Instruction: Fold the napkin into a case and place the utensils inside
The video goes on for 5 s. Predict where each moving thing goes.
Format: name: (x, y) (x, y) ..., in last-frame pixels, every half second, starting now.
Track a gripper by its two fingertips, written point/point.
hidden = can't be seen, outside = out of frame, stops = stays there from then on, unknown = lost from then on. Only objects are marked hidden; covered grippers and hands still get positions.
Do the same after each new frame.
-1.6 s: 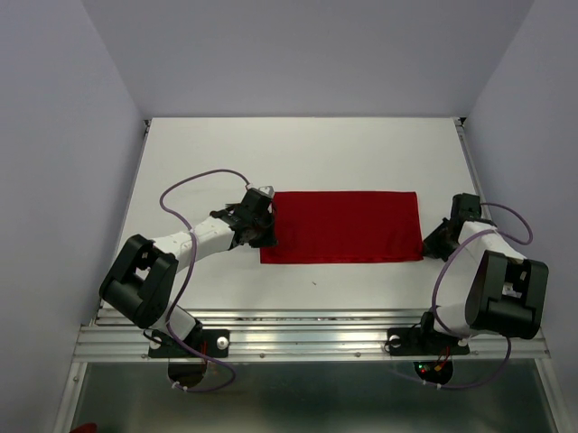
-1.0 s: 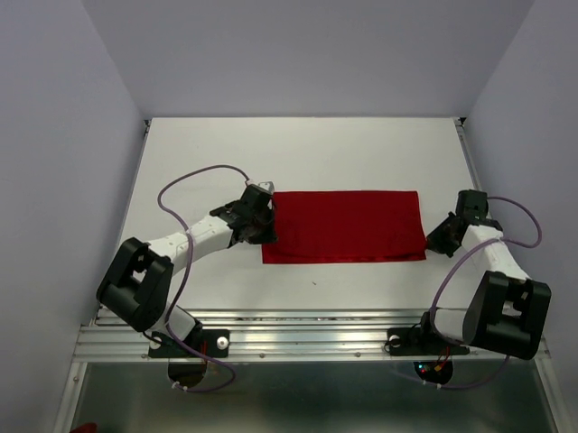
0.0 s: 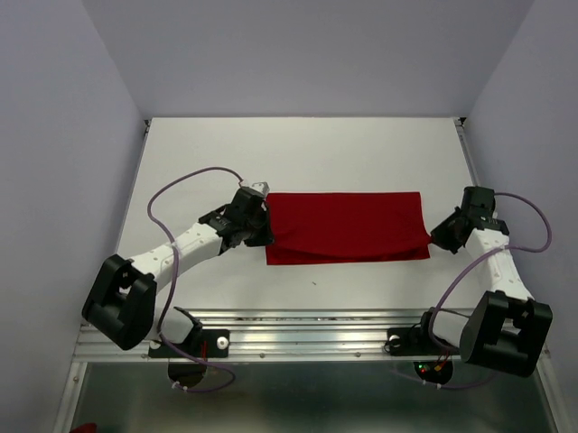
robot's left gripper: (274, 240)/(274, 240) (279, 226)/(279, 226) (281, 224)/(281, 224) (280, 241)/(280, 241) (285, 226)/(285, 226) (285, 249)/(285, 249) (286, 241)/(286, 241) (283, 248)/(283, 248) (272, 256)/(294, 256) (284, 219)/(304, 218) (292, 217)/(312, 216)
robot's right gripper: (434, 240)/(434, 240) (440, 220)/(440, 220) (440, 217)/(440, 217) (436, 234)/(436, 234) (443, 220)/(443, 220) (438, 241)/(438, 241) (440, 234)/(440, 234) (440, 235)/(440, 235) (433, 234)/(443, 244) (410, 201)/(422, 211) (367, 198)/(375, 203)

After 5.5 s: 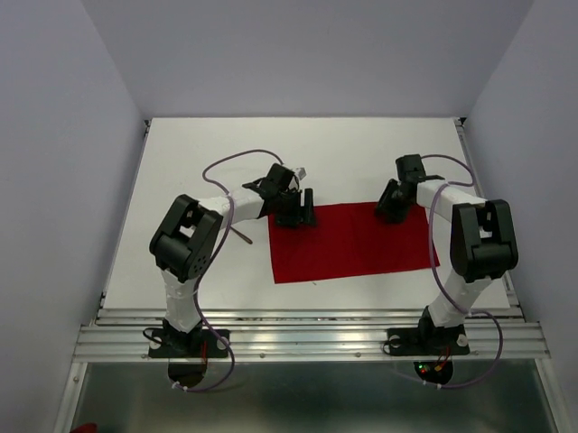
robot's left gripper: (297, 226)/(316, 226) (311, 213)/(327, 214) (324, 219)/(326, 219) (322, 221)/(323, 221) (320, 219)/(321, 219) (306, 218)/(308, 218) (281, 217)/(282, 217) (280, 220)/(282, 219) (327, 223)/(330, 223) (313, 228)/(315, 228) (312, 216)/(314, 215)
robot's right gripper: (377, 215)/(386, 220) (378, 206)/(385, 210) (360, 213)/(361, 214) (371, 213)/(371, 213) (411, 214)/(411, 214) (422, 215)/(422, 215) (422, 215)/(422, 215) (421, 214)/(422, 214) (428, 220)/(431, 223) (417, 239)/(420, 242) (405, 224)/(409, 228)

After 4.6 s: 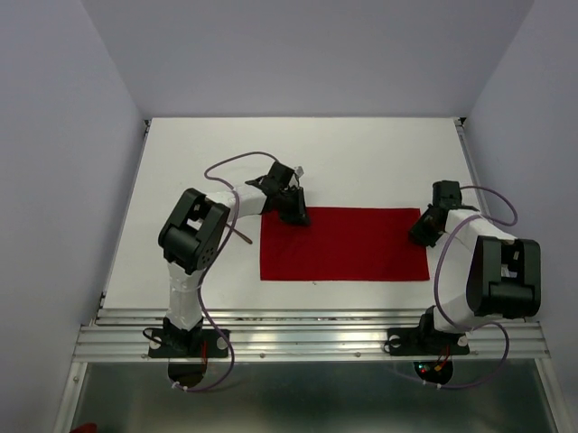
red cloth napkin: (342, 244) (339, 242) (335, 241) (333, 241) (333, 241) (334, 241) (339, 239) (356, 239) (351, 241) (344, 241) (338, 242)
robot's left gripper: (307, 224)/(309, 224) (321, 209)/(323, 209) (329, 211)/(329, 211) (329, 212)/(329, 212) (330, 212)/(330, 212) (318, 202)/(320, 202) (278, 238)/(280, 238) (303, 244)/(305, 244) (290, 220)/(293, 220) (278, 238)/(281, 237) (286, 239)/(289, 239)
robot's right gripper: (410, 238)/(413, 241) (408, 215)/(413, 220) (405, 217)/(420, 227) (401, 232)/(415, 239) (409, 235)/(409, 235) (412, 232)/(412, 232) (412, 222)/(412, 222) (414, 207)/(414, 207) (399, 200)/(399, 200) (383, 205)/(383, 205) (352, 219)/(352, 219)

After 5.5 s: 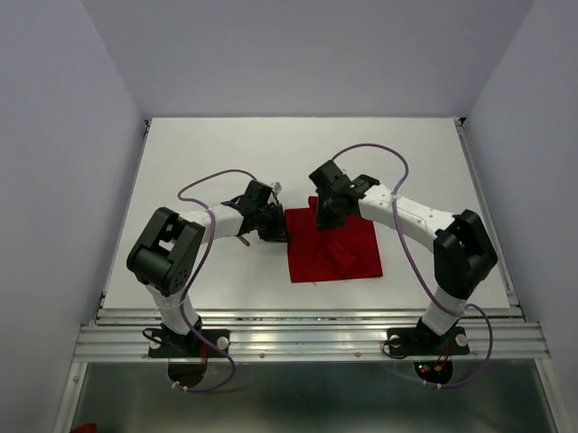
red cloth napkin: (332, 244) (329, 244) (328, 245) (326, 246) (323, 248) stops
robot's left gripper: (289, 240)/(291, 239) (290, 241)/(292, 240) (291, 242)/(293, 241) (288, 244)/(289, 244) (286, 246)/(286, 246) (281, 246)/(288, 244) (282, 246)/(282, 246) (285, 245)/(285, 245) (285, 245)/(285, 245) (285, 245)/(285, 245) (276, 243)/(276, 243)
robot's right gripper: (320, 226)/(320, 226) (298, 229)/(298, 229) (291, 230)/(291, 230) (291, 230)/(291, 230) (293, 230)/(293, 230) (293, 230)/(293, 230) (293, 229)/(293, 229) (290, 227)/(290, 227) (287, 230)/(287, 230) (285, 235)/(288, 236) (297, 220)/(309, 222)

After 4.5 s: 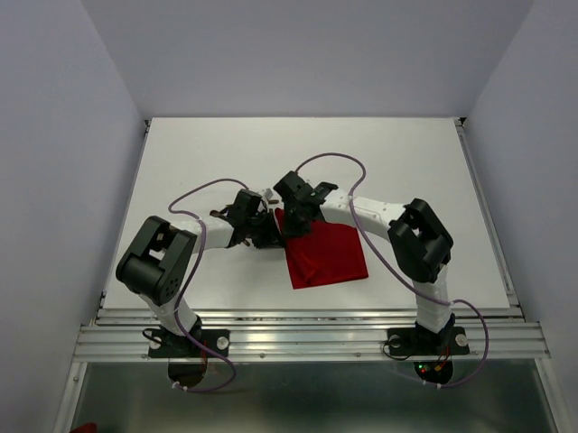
red cloth napkin: (322, 247) (320, 247) (319, 247) (315, 248) (306, 251) (306, 250) (310, 250) (318, 249) (320, 249) stops
robot's left gripper: (285, 245)/(285, 245) (276, 243)/(276, 243) (274, 225)/(274, 225) (274, 227)/(274, 227) (273, 226)/(273, 226) (276, 234)/(276, 234) (274, 243)/(274, 243) (273, 245)/(273, 245) (280, 216)/(280, 216) (280, 224)/(280, 224) (283, 227)/(283, 227)
robot's right gripper: (285, 235)/(288, 236) (297, 220)/(309, 222) (315, 253)/(315, 253) (312, 265)/(312, 265) (280, 269)/(280, 269) (319, 259)/(319, 259) (341, 263)/(341, 263) (354, 257)/(354, 257) (355, 219)/(355, 219) (352, 212)/(352, 212) (353, 211)/(353, 211)

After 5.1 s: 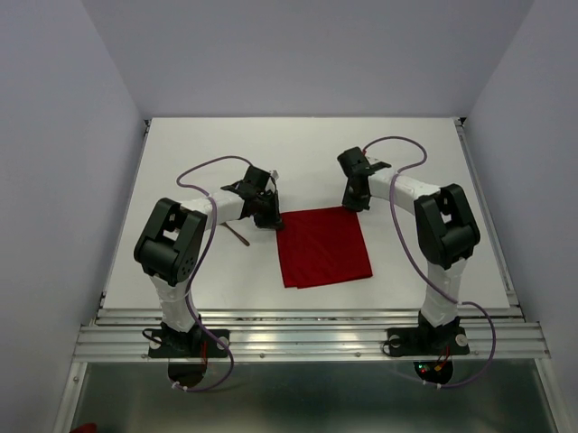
robot's left gripper: (283, 227)/(283, 227) (284, 223)/(284, 223) (280, 216)/(280, 216) (256, 201)/(256, 201) (243, 199)/(243, 199) stops
robot's right gripper: (353, 209)/(353, 209) (357, 215)/(357, 215) (363, 265)/(363, 265) (330, 249)/(337, 250) (281, 280)/(295, 276) (281, 279)/(292, 276) (288, 278)/(290, 278) (290, 272)/(290, 272) (312, 237)/(312, 237) (331, 222)/(331, 222) (337, 216)/(337, 216)

